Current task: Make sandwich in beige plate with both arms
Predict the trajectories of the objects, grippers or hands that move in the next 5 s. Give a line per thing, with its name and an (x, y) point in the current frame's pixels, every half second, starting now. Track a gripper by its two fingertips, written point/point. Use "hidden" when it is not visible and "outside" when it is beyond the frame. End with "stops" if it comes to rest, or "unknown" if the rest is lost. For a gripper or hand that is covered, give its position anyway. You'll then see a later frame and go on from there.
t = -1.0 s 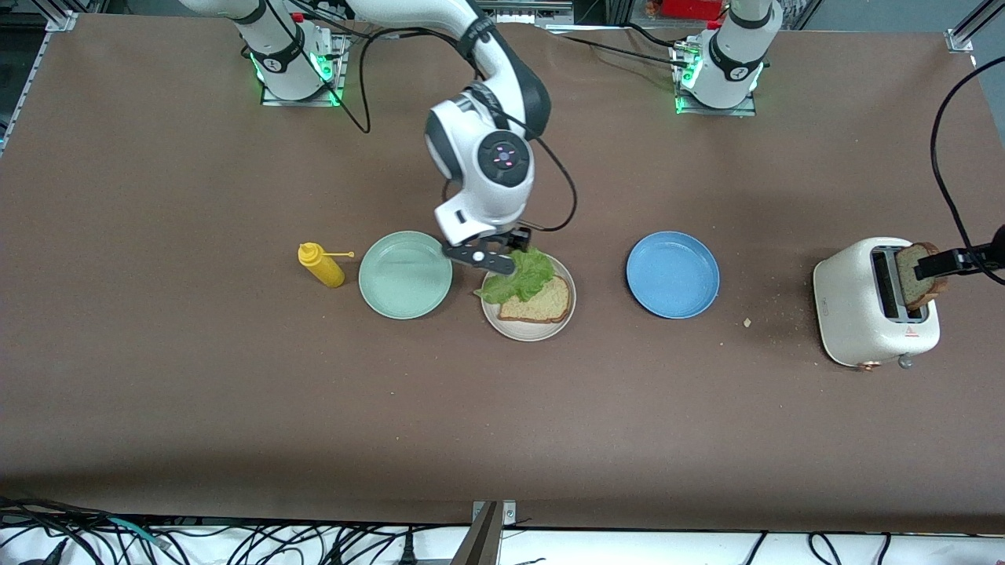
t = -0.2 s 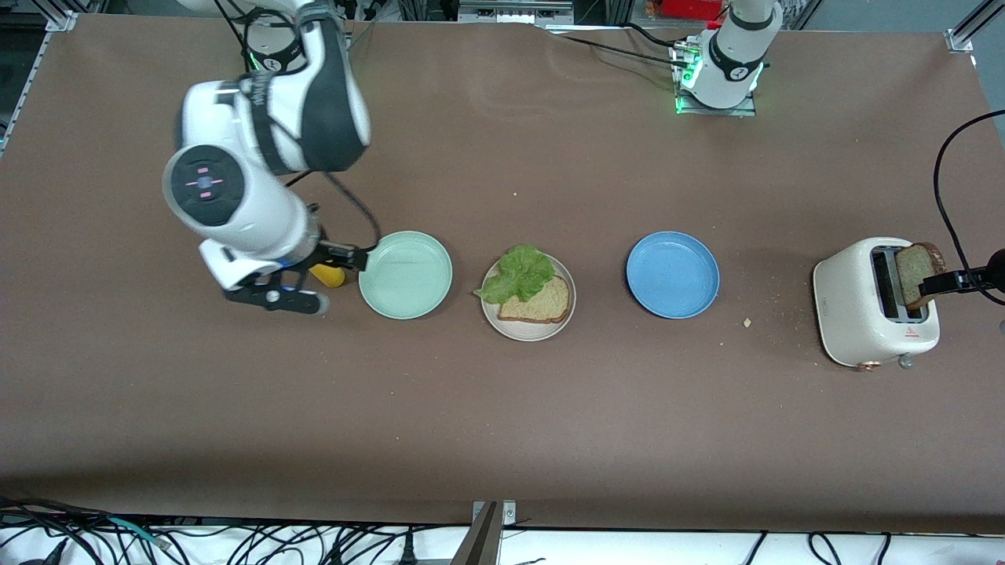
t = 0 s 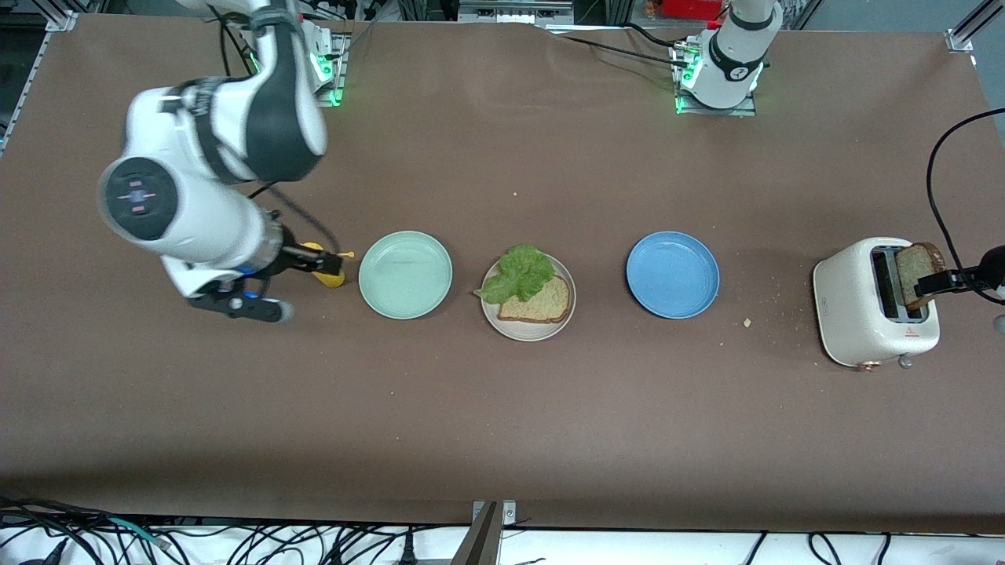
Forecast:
toasted bread slice: (919, 275) (919, 275) (920, 275) (947, 276) (903, 275) (763, 279) (653, 265) (574, 250) (525, 264) (519, 271) (522, 275)
robot's left gripper: (918, 291)/(971, 286) (916, 283)/(950, 279) (932, 280)/(939, 280) (969, 275)/(974, 275) (938, 271)/(943, 272) (778, 281)/(781, 283) (670, 272)/(673, 274) (589, 261)/(592, 262) (537, 274)/(539, 274) (532, 283)/(534, 283) (537, 288)/(539, 288)
robot's right gripper: (277, 257)/(330, 267) (190, 253)/(245, 260) (107, 245)/(164, 249) (85, 186)/(142, 192) (86, 183)/(143, 188) (85, 184)/(143, 190) (92, 186)/(150, 191) (92, 186)/(152, 190) (87, 183)/(148, 187) stops

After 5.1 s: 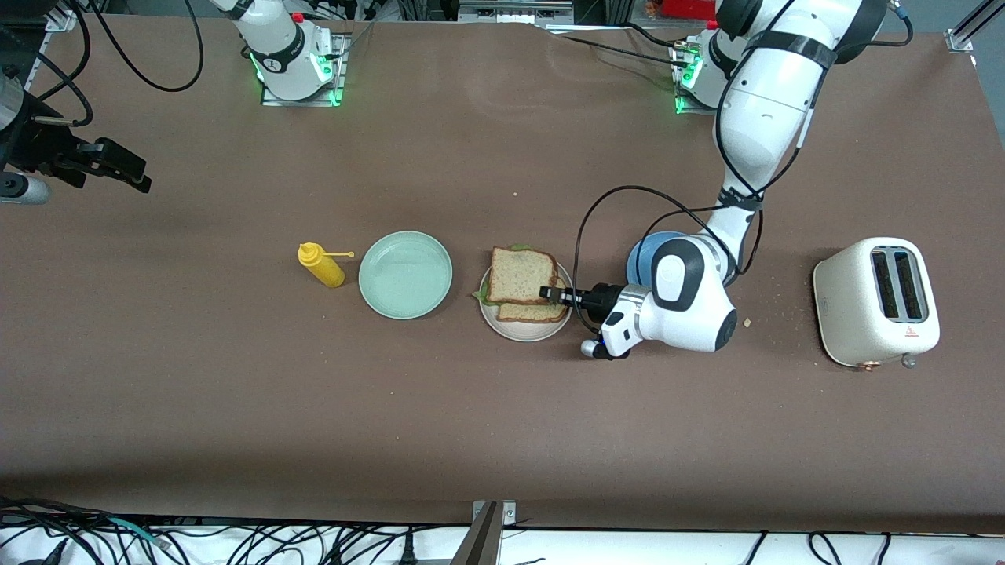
toasted bread slice: (523, 276) (538, 284) (547, 290) stops
robot's left gripper: (540, 290)/(543, 291) (554, 303)/(573, 309) (575, 324)/(598, 327) (622, 343)/(651, 341) (731, 345)/(773, 342) (793, 334)/(843, 330) (830, 321)/(887, 317) (863, 302)/(921, 296) (862, 256)/(923, 253) (874, 230)/(939, 227) (871, 232)/(935, 229)
robot's right gripper: (85, 183)/(145, 187) (85, 182)/(145, 187) (85, 182)/(145, 187) (85, 182)/(145, 187) (85, 182)/(145, 187) (85, 182)/(146, 187) (85, 182)/(146, 187) (87, 182)/(147, 187) (106, 175)/(167, 178) (84, 177)/(146, 182) (73, 177)/(135, 184)

